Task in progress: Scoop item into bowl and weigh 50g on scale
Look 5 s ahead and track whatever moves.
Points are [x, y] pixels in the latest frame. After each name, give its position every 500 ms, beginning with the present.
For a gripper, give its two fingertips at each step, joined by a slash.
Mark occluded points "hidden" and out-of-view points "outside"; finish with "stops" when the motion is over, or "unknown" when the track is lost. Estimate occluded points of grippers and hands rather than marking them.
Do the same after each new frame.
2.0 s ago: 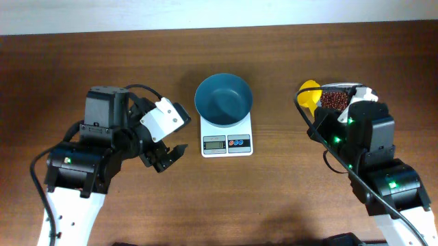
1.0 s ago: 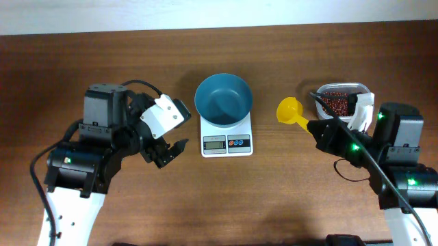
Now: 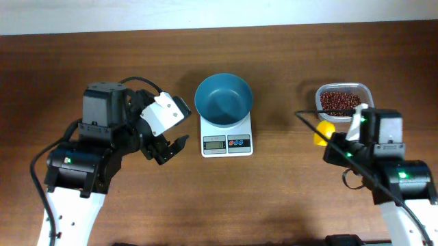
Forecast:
yellow measuring scoop: [326, 136] [299, 162] [278, 163] [261, 148] [257, 150] [245, 165] [245, 164] [248, 159] [251, 152] [253, 146] [251, 138]
robot's left gripper: [164, 102]/[187, 136] [164, 104]/[187, 138] [197, 132]/[209, 169] [205, 139]/[213, 176] [214, 138]/[220, 170] [223, 136]/[221, 170] [221, 135]/[222, 155] [228, 138]/[228, 153] [232, 137]/[232, 148] [237, 134]/[238, 143] [234, 127]/[235, 133]
robot's right gripper: [332, 143]/[332, 143] [308, 167]/[308, 167] [294, 173]/[294, 173] [286, 160]/[287, 160] [284, 162]/[285, 161] [278, 174]/[278, 174] [278, 173]/[278, 173] [279, 169]/[279, 169] [281, 163]/[281, 163] [282, 157]/[282, 157] [275, 141]/[275, 141]

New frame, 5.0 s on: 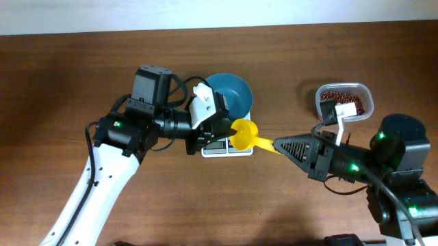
yellow measuring scoop: [251, 138] [236, 136] [222, 130] [208, 121] [198, 124] [198, 128] stops
robot's left gripper: [234, 127]/[235, 133] [228, 123]/[228, 124] [222, 123]/[222, 123] [196, 109]/[196, 109] [177, 111]/[177, 112] [180, 114]/[181, 114] [184, 115]/[184, 115] [184, 117]/[184, 118] [183, 118]/[183, 118] [180, 117]/[180, 118] [178, 117]/[179, 117]
robot's right gripper: [275, 141]/[275, 141] [254, 140]/[255, 140] [251, 139]/[254, 135] [236, 140]/[245, 129] [227, 145]/[242, 124] [228, 139]/[234, 126] [216, 141]/[218, 133] [216, 139]/[218, 135] [217, 137]/[217, 136] stops

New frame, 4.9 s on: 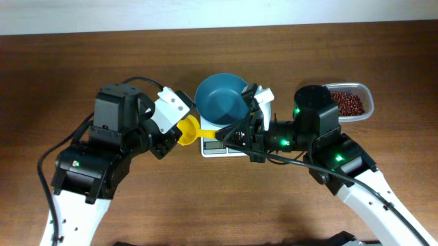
yellow measuring scoop: [196, 131] [196, 131] [229, 123] [289, 140] [310, 142] [312, 141] [313, 141] [313, 141] [311, 140] stops
robot's left gripper: [179, 117]/[179, 117] [163, 104]/[184, 127] [149, 103]/[183, 131] [154, 128]/[185, 151] [169, 137]/[189, 167] [164, 137]/[185, 171] [164, 137]/[185, 171] [163, 137]/[186, 170] [163, 137]/[186, 170] [167, 143]/[186, 178] [155, 140]/[174, 176]
robot's right gripper: [217, 135]/[218, 135] [220, 135]/[220, 135] [250, 135]/[250, 134] [305, 161]/[305, 161] [321, 160]/[321, 160] [323, 159]/[323, 159] [323, 159]/[323, 159] [323, 159]/[323, 159] [322, 158]/[322, 158] [318, 155]/[318, 155] [318, 155]/[318, 155]

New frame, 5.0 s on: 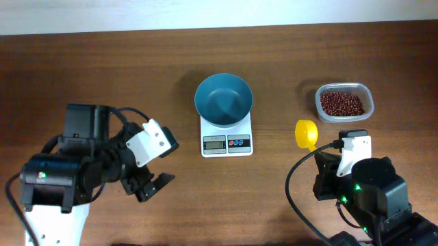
yellow measuring scoop: [309, 138] [309, 138] [317, 133] [326, 128] [332, 124] hidden hidden [353, 96] [352, 97] [357, 100] [359, 101]
robot's right gripper: [318, 155]/[318, 155] [318, 155]/[318, 155] [318, 155]/[318, 155] [323, 153]/[323, 153] [351, 107]/[351, 107] [360, 90]/[360, 90] [360, 89]/[360, 89] [357, 89]/[357, 89] [354, 90]/[354, 90] [355, 95]/[355, 95] [359, 95]/[359, 95]

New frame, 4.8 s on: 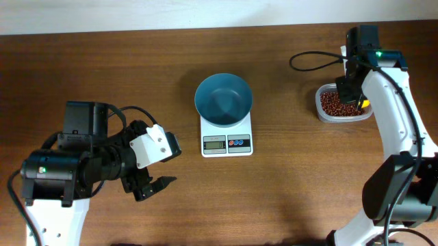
yellow measuring scoop: [361, 100] [356, 102] [353, 104] [354, 105] [353, 106] [351, 106] [350, 105] stops
robot's right gripper: [360, 94]/[360, 94] [356, 98]/[356, 98] [349, 99]/[349, 99] [353, 100]/[353, 100] [348, 100]/[349, 100] [359, 103]/[359, 103] [355, 106]/[355, 106] [348, 110]/[348, 110] [354, 113]/[355, 113] [351, 111]/[351, 111] [348, 111]/[349, 111]

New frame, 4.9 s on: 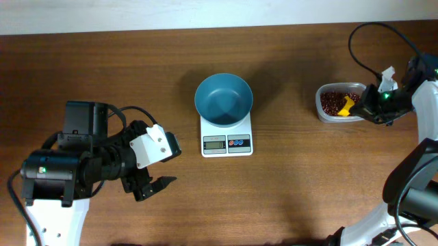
yellow measuring scoop: [347, 106] [347, 106] [346, 107] [347, 107] [350, 106] [353, 106] [354, 106] [355, 107] [359, 102] [358, 105] [358, 111]
robot's right gripper: [350, 111]/[350, 111] [345, 113]/[345, 113] [351, 116]/[351, 116] [353, 116]/[353, 116] [352, 114]/[352, 115] [363, 115]/[363, 115] [360, 113]/[360, 113] [365, 116]/[365, 116] [369, 113]/[370, 113] [370, 115]/[370, 115] [368, 125]/[368, 125]

